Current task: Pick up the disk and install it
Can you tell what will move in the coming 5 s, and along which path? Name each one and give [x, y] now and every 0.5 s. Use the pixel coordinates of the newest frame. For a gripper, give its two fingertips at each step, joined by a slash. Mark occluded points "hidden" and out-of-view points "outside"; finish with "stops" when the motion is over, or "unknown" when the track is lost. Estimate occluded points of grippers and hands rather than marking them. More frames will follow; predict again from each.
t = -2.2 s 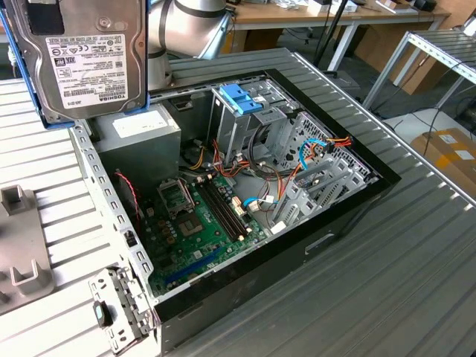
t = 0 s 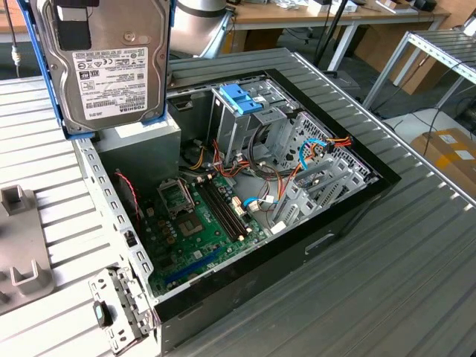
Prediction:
hard disk in blue caddy: [103, 60] [108, 63] [112, 66] [116, 69] [121, 72] [126, 76] [132, 80] [138, 84] [142, 87] [147, 90] [151, 93]
gripper: [76, 34]/[85, 53] [81, 37]/[90, 57] [85, 40]/[95, 60] [90, 43]/[99, 63] [95, 47]/[105, 67] [101, 51]/[111, 71] [108, 56]/[118, 76] [112, 59]/[123, 80] [117, 63]/[128, 84] [121, 66]/[133, 87] [125, 69]/[137, 90]

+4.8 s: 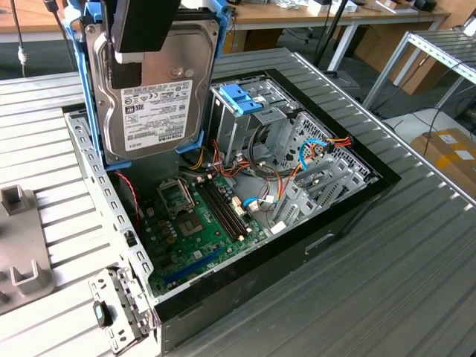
hard disk in blue caddy: [150, 92] [154, 95] [159, 98] [164, 101] [169, 105] [175, 108] [183, 113] [197, 120] [210, 127] [224, 134] [237, 141]
gripper: [124, 68]/[135, 89] [128, 71]/[140, 93] [132, 74]/[144, 96] [137, 77]/[149, 99] [142, 81]/[155, 103] [149, 86]/[161, 108] [154, 90]/[167, 112] [159, 94]/[172, 117] [163, 98]/[177, 120] [182, 113]/[197, 137] [219, 115]/[235, 138]

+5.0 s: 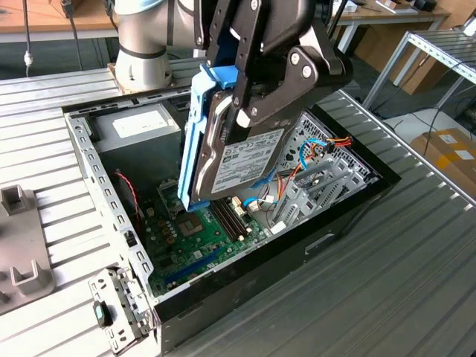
hard disk in blue caddy: [237, 141] [242, 145] [247, 149] [253, 152] [258, 156] [263, 159] [266, 162] [271, 165] [275, 168] [280, 172] [286, 176]
gripper: [219, 115]/[235, 138] [230, 121]/[247, 144] [235, 125]/[252, 148] [243, 130]/[260, 154] [248, 133]/[265, 157] [252, 136]/[270, 161] [256, 139]/[274, 163] [260, 142]/[278, 167] [264, 146]/[283, 170] [268, 149]/[287, 174] [274, 153]/[293, 179]

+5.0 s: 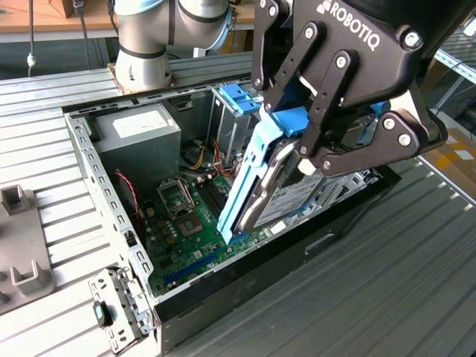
hard disk in blue caddy: [286, 176] [291, 180] [296, 184] [301, 187] [305, 190] [311, 195] [316, 198] [322, 203] [326, 206] [331, 210] [335, 213]
gripper: [274, 153]/[293, 179] [279, 157]/[299, 183] [284, 162]/[304, 188] [289, 165]/[309, 192] [294, 170]/[315, 197] [298, 174]/[319, 201] [305, 179]/[326, 207] [311, 184]/[332, 213] [314, 188]/[337, 216] [319, 192]/[342, 220] [324, 196]/[347, 225]

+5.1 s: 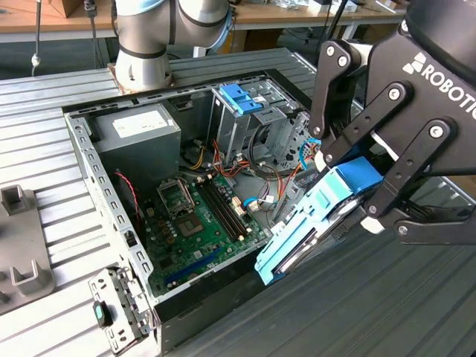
hard disk in blue caddy: [336, 213] [341, 217] [347, 221] [353, 225] [358, 230] [363, 234] [368, 238] [373, 242] [377, 246] [382, 250] [386, 254]
gripper: [325, 197]/[348, 226] [330, 200]/[353, 230] [335, 205]/[359, 235] [341, 209]/[365, 239] [347, 214]/[372, 245] [352, 218]/[377, 249] [358, 223]/[383, 254] [363, 227]/[389, 259] [369, 232]/[395, 264] [374, 236]/[401, 269] [379, 240]/[406, 273]

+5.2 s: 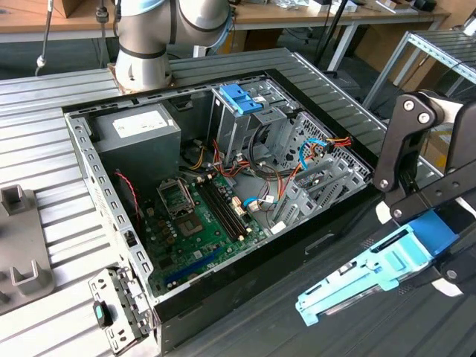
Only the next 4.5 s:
hard disk in blue caddy: [388, 256] [395, 261] [401, 267] [408, 272] [413, 277] [418, 276] [423, 272] [428, 267] [433, 263] [436, 260]
gripper: [381, 242]/[409, 275] [387, 247]/[415, 281] [393, 252]/[421, 286] [400, 257]/[429, 292] [406, 262]/[435, 298] [413, 268]/[443, 305] [419, 273]/[449, 310] [425, 269]/[455, 304] [430, 254]/[459, 287] [427, 226]/[453, 254]

